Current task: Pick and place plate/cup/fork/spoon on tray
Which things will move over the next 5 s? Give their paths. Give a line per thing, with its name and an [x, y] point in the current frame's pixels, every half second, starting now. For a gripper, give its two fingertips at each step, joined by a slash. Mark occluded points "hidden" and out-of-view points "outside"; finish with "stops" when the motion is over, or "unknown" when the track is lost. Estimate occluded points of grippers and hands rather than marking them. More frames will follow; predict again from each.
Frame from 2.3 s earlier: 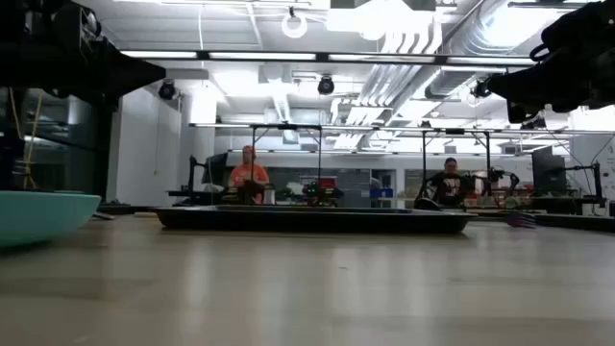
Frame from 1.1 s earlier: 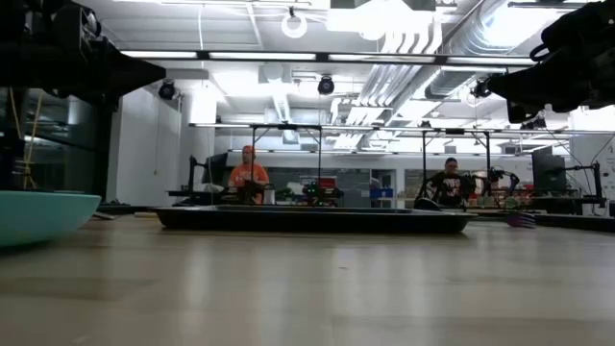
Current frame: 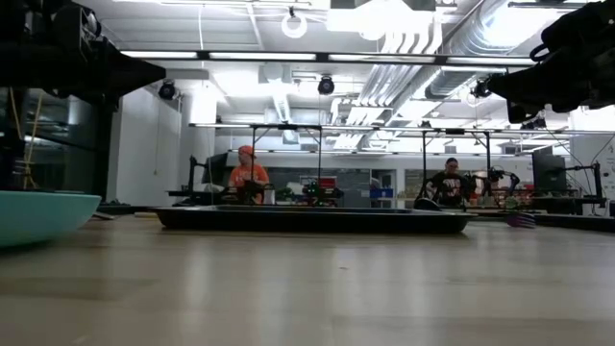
iridescent metal fork: [486, 219] [486, 219] [486, 219] [486, 219] [486, 219] [486, 219] [486, 219] [486, 219] [486, 219] [486, 219] [471, 199]
robot's right gripper: [488, 87]/[488, 87] [488, 87]/[488, 87] [488, 87]/[488, 87] [488, 87]/[488, 87] [488, 87]/[488, 87] [488, 87]/[488, 87] [475, 36]/[475, 36] [454, 148]/[463, 150] [467, 202]/[477, 199] [477, 222]/[487, 218] [480, 222]/[485, 220]

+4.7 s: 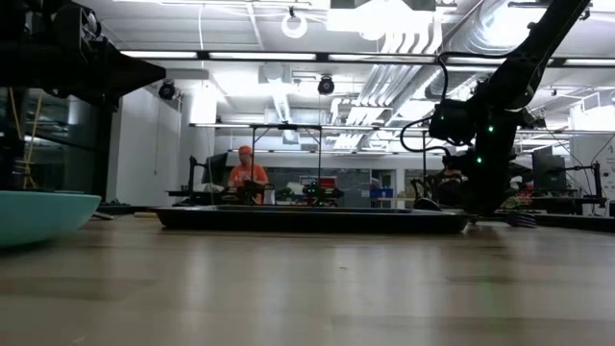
iridescent metal fork: [486, 219] [463, 189] [441, 160] [418, 155] [418, 166] [422, 182] [423, 207] [415, 203] [399, 163] [384, 123] [385, 109]
robot's left gripper: [166, 75]/[166, 75] [166, 75]/[166, 75] [166, 75]/[166, 75] [166, 75]/[166, 75] [166, 75]/[166, 75] [166, 75]/[166, 75] [166, 75]/[166, 75] [166, 75]/[166, 75] [166, 75]/[166, 75] [166, 74]/[166, 73] [165, 39]/[165, 39]
robot's right gripper: [473, 223]/[484, 219] [484, 220]/[485, 220] [436, 163]/[436, 163] [403, 156]/[403, 156] [418, 168]/[418, 168] [429, 186]/[429, 186] [428, 214]/[428, 214] [422, 212]/[422, 212] [410, 182]/[410, 182] [386, 123]/[386, 123] [386, 111]/[386, 111]

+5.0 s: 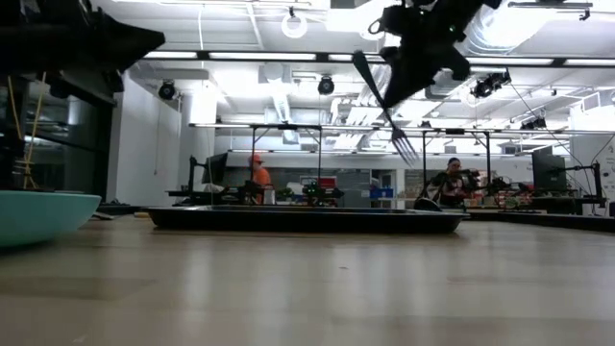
iridescent metal fork: [385, 109] [325, 40] [307, 43] [295, 46] [287, 57] [282, 83] [288, 118] [291, 130] [302, 130] [344, 135] [386, 139]
robot's left gripper: [167, 41]/[167, 40] [221, 77]/[224, 69] [293, 90]/[297, 88] [306, 79]/[308, 69] [301, 91]/[301, 91] [251, 135]/[251, 135] [262, 159]/[262, 159] [274, 163]/[274, 163] [276, 162]/[276, 162] [280, 149]/[282, 151] [279, 75]/[279, 71]
robot's right gripper: [383, 108]/[383, 108] [324, 36]/[324, 36] [303, 50]/[303, 50] [294, 22]/[294, 22] [296, 35]/[296, 35] [323, 60]/[324, 64] [339, 84]/[337, 91] [338, 97]/[337, 100] [333, 98]/[333, 98] [361, 110]/[361, 110] [407, 128]/[407, 128]

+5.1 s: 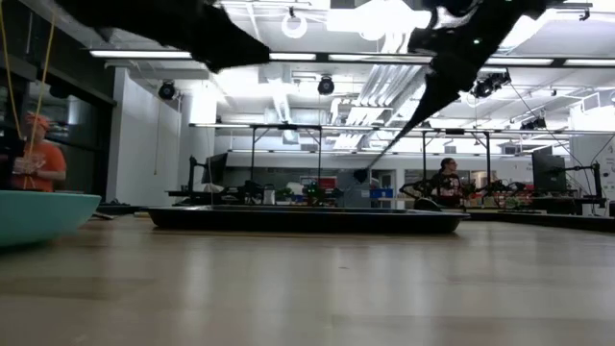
iridescent metal fork: [394, 140] [384, 99] [389, 136] [384, 156] [382, 159] [377, 154] [361, 130] [349, 84] [342, 49] [343, 42] [346, 30]
robot's left gripper: [268, 58]/[268, 53] [250, 33]/[250, 25] [256, 42]/[257, 36] [256, 45]/[257, 39] [256, 46]/[257, 40] [268, 49]/[270, 42] [326, 101]/[329, 94] [336, 93]/[337, 83] [357, 43]/[359, 32] [351, 41]/[352, 30] [351, 39]/[352, 28]
robot's right gripper: [411, 124]/[411, 124] [410, 95]/[410, 95] [404, 132]/[404, 132] [404, 154]/[404, 154] [406, 154]/[406, 154] [401, 145]/[401, 145] [387, 125]/[387, 125] [380, 75]/[380, 75] [371, 53]/[371, 53] [374, 45]/[374, 45] [377, 34]/[377, 34]

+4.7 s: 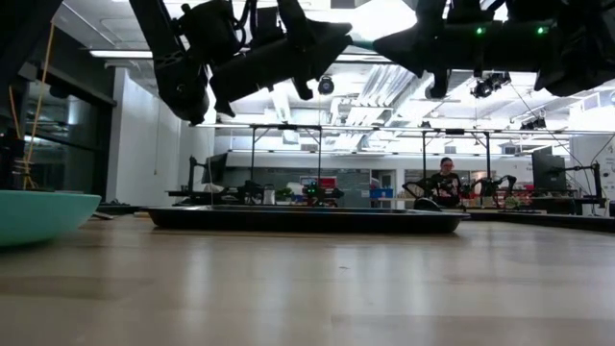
iridescent metal fork: [343, 41] [348, 22] [344, 39] [341, 47] [340, 62] [364, 122] [390, 165] [397, 183] [399, 197] [399, 202] [398, 207]
robot's left gripper: [351, 40]/[352, 29] [351, 40]/[352, 29] [351, 39]/[353, 29] [349, 39]/[349, 38] [348, 52]/[348, 51] [372, 114]/[372, 113] [403, 147]/[403, 146] [415, 181]/[415, 180] [406, 196]/[408, 193] [404, 201]/[407, 198] [396, 207]/[406, 200]
robot's right gripper: [374, 43]/[374, 43] [381, 28]/[381, 28] [374, 50]/[374, 50] [374, 52]/[374, 52] [376, 68]/[384, 75] [411, 74]/[423, 83] [419, 68]/[429, 79] stops

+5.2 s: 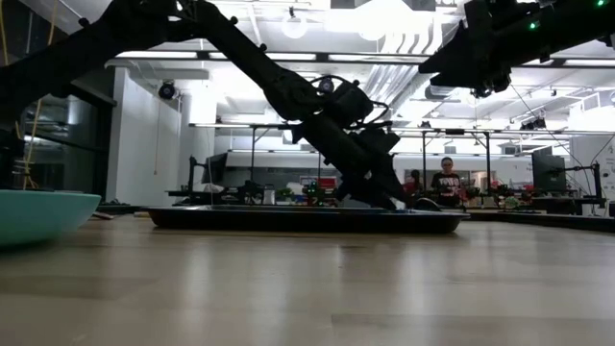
robot's left gripper: [394, 208]/[405, 201] [390, 222]/[390, 222] [400, 225]/[400, 225] [370, 195]/[370, 195] [332, 40]/[332, 40] [281, 15]/[281, 15] [281, 10]/[281, 10] [281, 12]/[281, 12] stops
robot's right gripper: [419, 70]/[429, 81] [419, 72]/[430, 84] [420, 73]/[430, 84] [437, 118]/[449, 122] [431, 180]/[431, 180] [440, 206]/[440, 206] [421, 208]/[421, 208] [419, 207]/[419, 207] [416, 207]/[416, 207] [408, 210]/[408, 210] [400, 207]/[400, 207]

